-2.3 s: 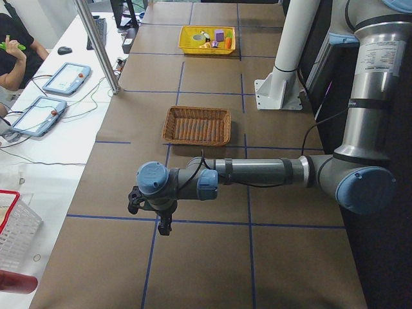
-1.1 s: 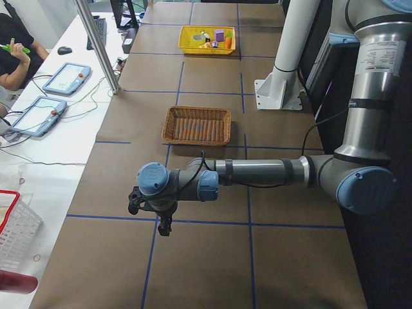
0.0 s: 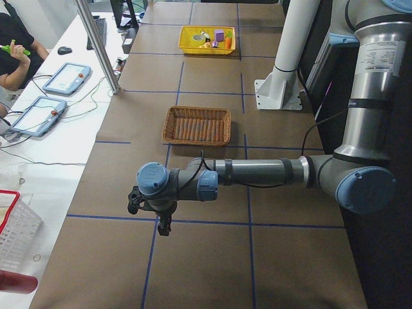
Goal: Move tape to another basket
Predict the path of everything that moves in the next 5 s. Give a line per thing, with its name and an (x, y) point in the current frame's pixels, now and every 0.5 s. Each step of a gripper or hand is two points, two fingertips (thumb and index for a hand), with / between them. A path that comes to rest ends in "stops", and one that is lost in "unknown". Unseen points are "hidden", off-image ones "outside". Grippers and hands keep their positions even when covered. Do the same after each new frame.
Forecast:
human hand on the left: (14, 41)/(23, 48) (13, 40)/(22, 48) (12, 39)/(22, 47) (11, 39)/(21, 46) (11, 38)/(20, 45) (10, 37)/(20, 45) (21, 42)/(30, 49) (34, 49)/(42, 55) (41, 54)/(49, 59) (45, 56)/(53, 62) (48, 57)/(56, 63)
robot's right gripper: outside outside (189, 0)/outside (189, 13)/(189, 8) (192, 24)/(191, 18) (193, 32)/(191, 26) (195, 37)/(192, 31) (197, 39)/(194, 33) (197, 40)/(194, 34) (196, 39)/(195, 37) (193, 31)/(192, 29)

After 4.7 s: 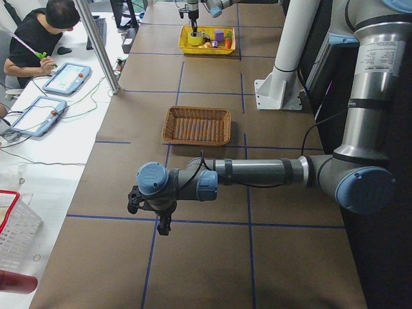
yellow tape roll: (196, 39) (194, 37) (193, 35) (192, 34) (197, 39) (202, 43) (209, 39) (216, 34) (222, 31) (227, 32) (231, 33)
human hand on the left: (47, 57)/(55, 63) (48, 57)/(56, 63) (49, 57)/(57, 63) (48, 56)/(56, 61) (31, 47)/(40, 52) (15, 40)/(26, 45) (12, 42)/(22, 46) (9, 44)/(19, 47) (6, 46)/(15, 48) (4, 45)/(12, 48) (2, 45)/(9, 47)
robot's left gripper: (169, 229)/(173, 206) (168, 228)/(172, 204) (161, 217)/(166, 195) (156, 177)/(157, 157) (168, 131)/(165, 113) (182, 104)/(178, 87) (195, 83)/(190, 65) (206, 64)/(201, 46) (210, 47)/(203, 29) (217, 43)/(210, 25) (223, 40)/(216, 23)
robot's right gripper: (194, 36)/(194, 35) (191, 26)/(191, 25) (187, 29)/(187, 28) (191, 34)/(191, 33) (197, 39)/(197, 39) (202, 46)/(202, 47) (209, 44)/(209, 45) (216, 38)/(216, 41) (223, 37)/(223, 40) (227, 39)/(227, 42) (229, 41)/(229, 44)

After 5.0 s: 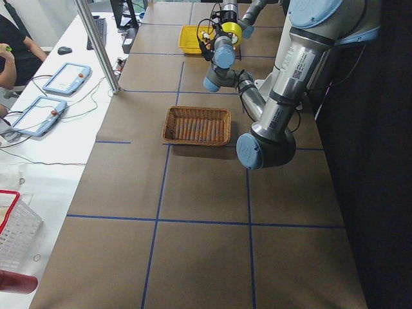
yellow tape roll: (231, 33) (233, 35) (234, 36) (233, 36) (232, 36) (229, 36) hidden hidden hidden hidden (194, 108)
robot's left gripper: (224, 40)/(217, 23) (228, 38)/(221, 21) (230, 37)/(223, 20) (230, 36)/(223, 21) (227, 31)/(225, 27) (226, 30)/(225, 26) (215, 34)/(213, 30) (203, 47)/(201, 43) (197, 62)/(195, 58) (195, 77)/(194, 73) (195, 102)/(195, 98)
robot's right gripper: (229, 41)/(229, 44) (231, 43)/(231, 46) (232, 43)/(232, 46) (232, 43)/(232, 46) (232, 38)/(232, 48) (231, 35)/(231, 48) (231, 33)/(230, 46) (225, 32)/(224, 45) (209, 36)/(208, 43) (197, 43)/(196, 41) (192, 33)/(190, 27)

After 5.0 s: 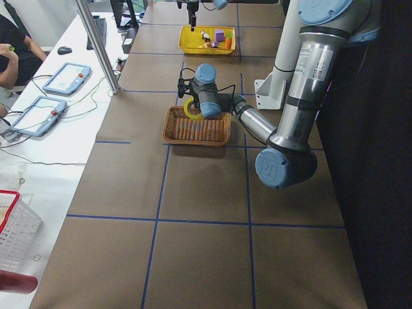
yellow tape roll: (194, 108) (197, 117) (199, 125) (201, 128) stops
robot's left gripper: (195, 103)/(195, 99) (198, 116)/(198, 112) (199, 120)/(200, 116) (198, 125)/(201, 112) (183, 135)/(190, 121) (174, 171)/(181, 153) (169, 216)/(176, 193) (176, 226)/(180, 202) (186, 229)/(189, 205) (189, 230)/(192, 205) (191, 232)/(195, 208)
robot's right gripper: (192, 32)/(190, 25) (191, 12)/(188, 5) (193, 7)/(191, 1) (197, 4)/outside (201, 3)/outside outside stops

